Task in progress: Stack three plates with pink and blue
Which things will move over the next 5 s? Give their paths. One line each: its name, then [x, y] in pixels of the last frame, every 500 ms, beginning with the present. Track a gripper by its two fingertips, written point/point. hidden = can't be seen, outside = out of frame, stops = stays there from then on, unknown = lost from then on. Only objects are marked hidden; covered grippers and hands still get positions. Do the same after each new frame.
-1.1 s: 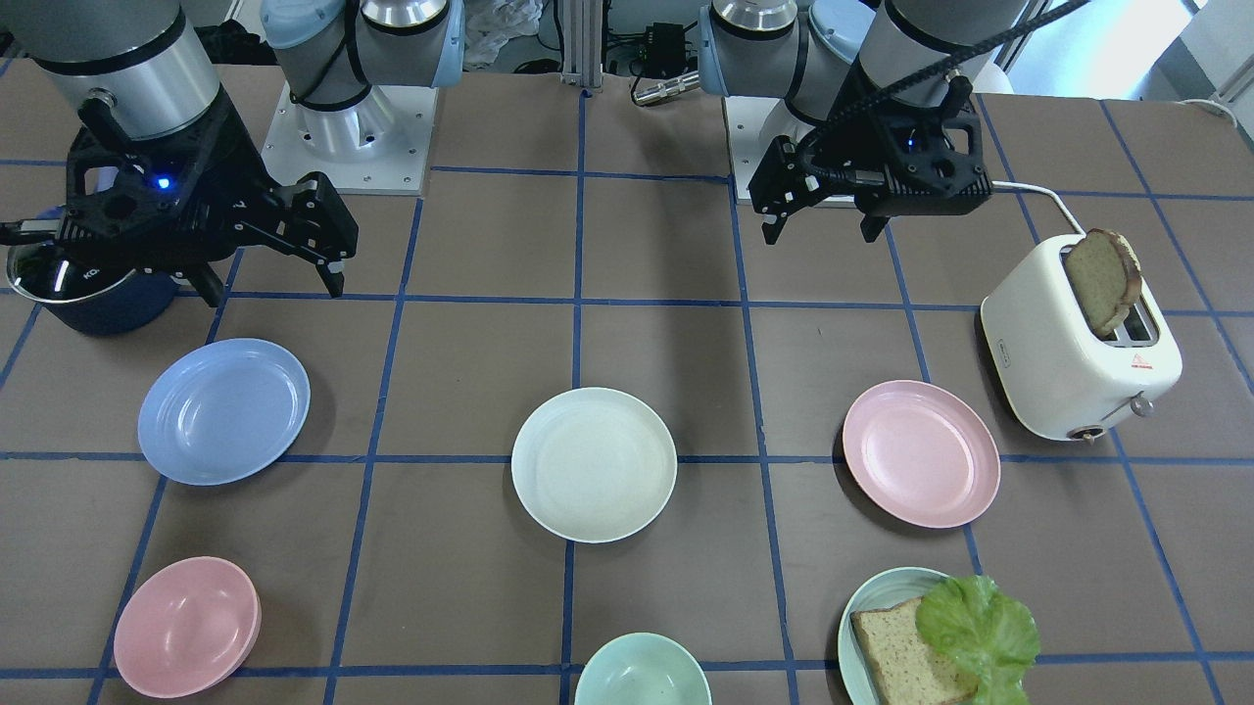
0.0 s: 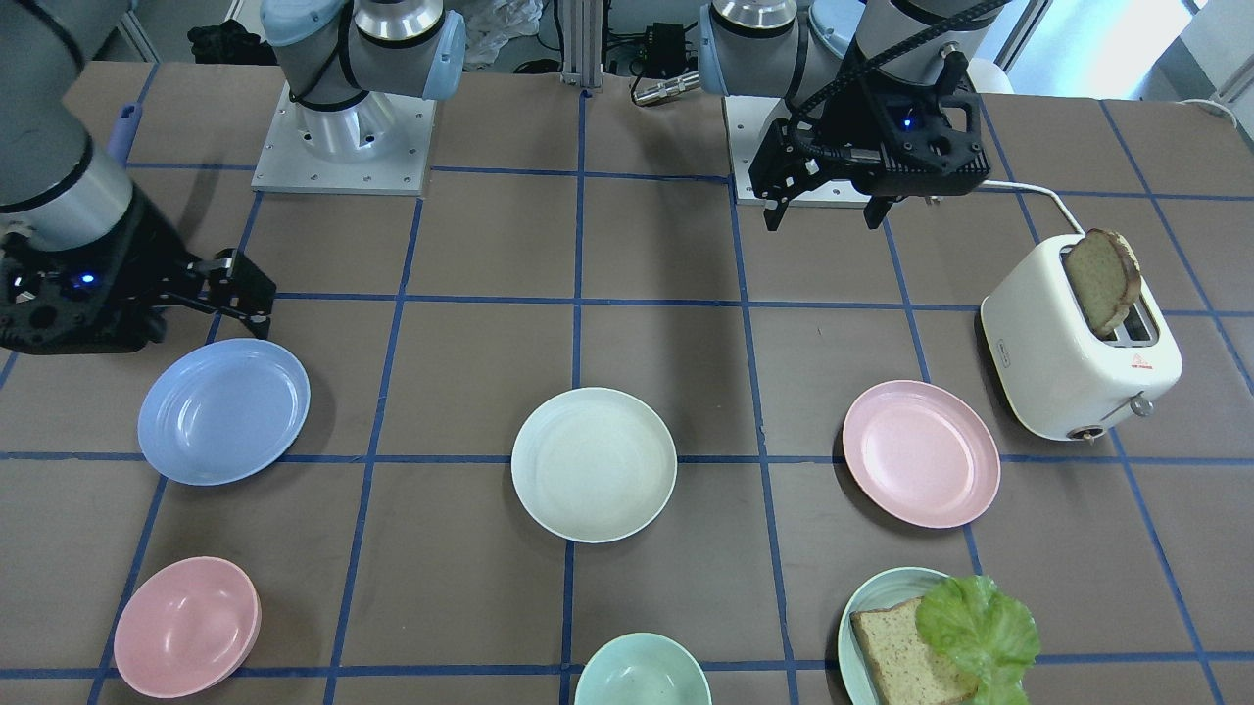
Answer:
pink plate: [921, 452] [921, 452] [921, 452] [921, 452] [908, 452] [894, 452] [849, 451] [763, 447] [612, 460] [601, 462] [597, 463]
robot's left gripper: [864, 224]/[774, 226] [870, 266]/[781, 264] [887, 395]/[811, 394] [879, 436]/[816, 434] [857, 442]/[824, 440] [840, 441]/[837, 441] [772, 442]/[768, 442] [608, 453]/[604, 454] [530, 469]/[526, 470] [559, 466]/[515, 476] [734, 437]/[644, 444]
robot's right gripper: [270, 330]/[175, 334] [155, 361]/[72, 370] [141, 402]/[67, 410] [162, 408]/[100, 414] [158, 413]/[133, 415] [151, 411]/[148, 411] [149, 400]/[147, 400] [156, 394]/[153, 394] [141, 394]/[138, 394] [137, 393]/[134, 393] [126, 394]/[123, 394]

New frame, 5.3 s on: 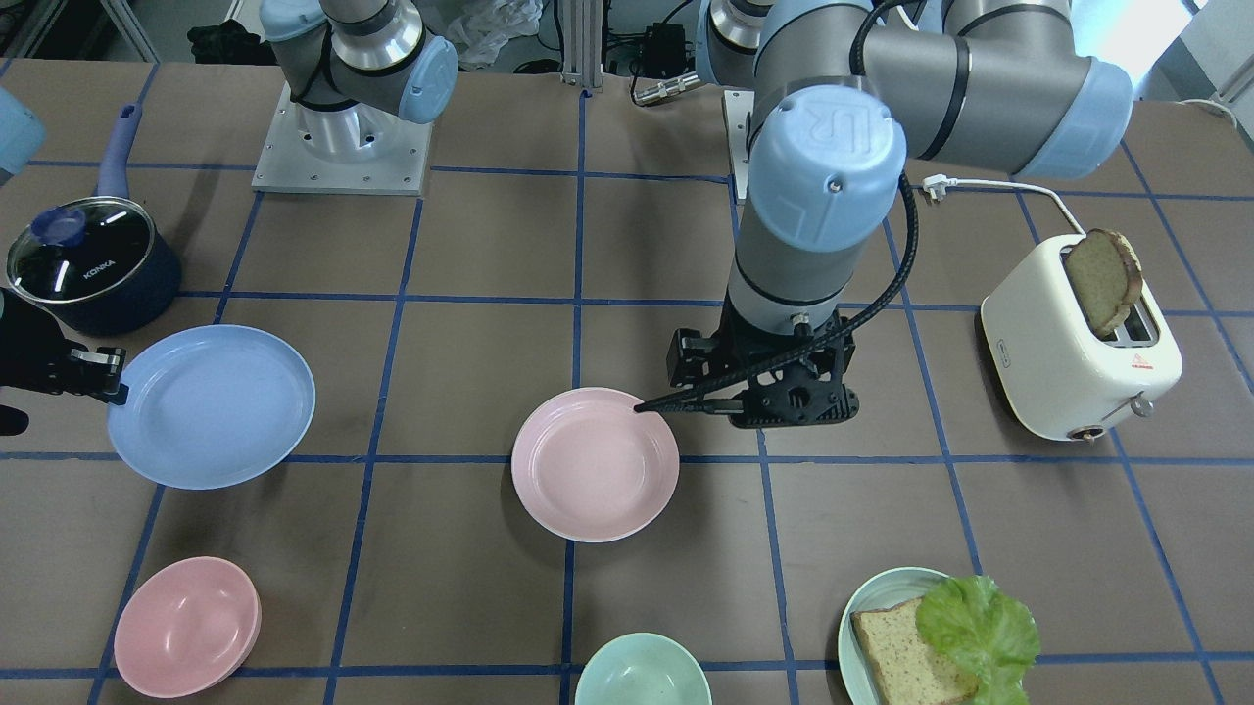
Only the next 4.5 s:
blue plate: [212, 405] [321, 423] [413, 437] [503, 450] [593, 464] stops
robot's left gripper: [792, 389]/[702, 395] [846, 319]/[759, 322] [866, 266]/[776, 270] [876, 285]/[784, 289] [910, 308]/[818, 315] [915, 330]/[823, 338] stops
robot's right gripper: [124, 397]/[121, 397] [227, 409]/[224, 409] [408, 423]/[405, 422] [519, 440]/[516, 440] [529, 440]/[526, 439] [512, 446]/[508, 446] [525, 447]/[475, 439] [461, 445]/[374, 442] [320, 336]/[216, 342] [293, 284]/[186, 287]

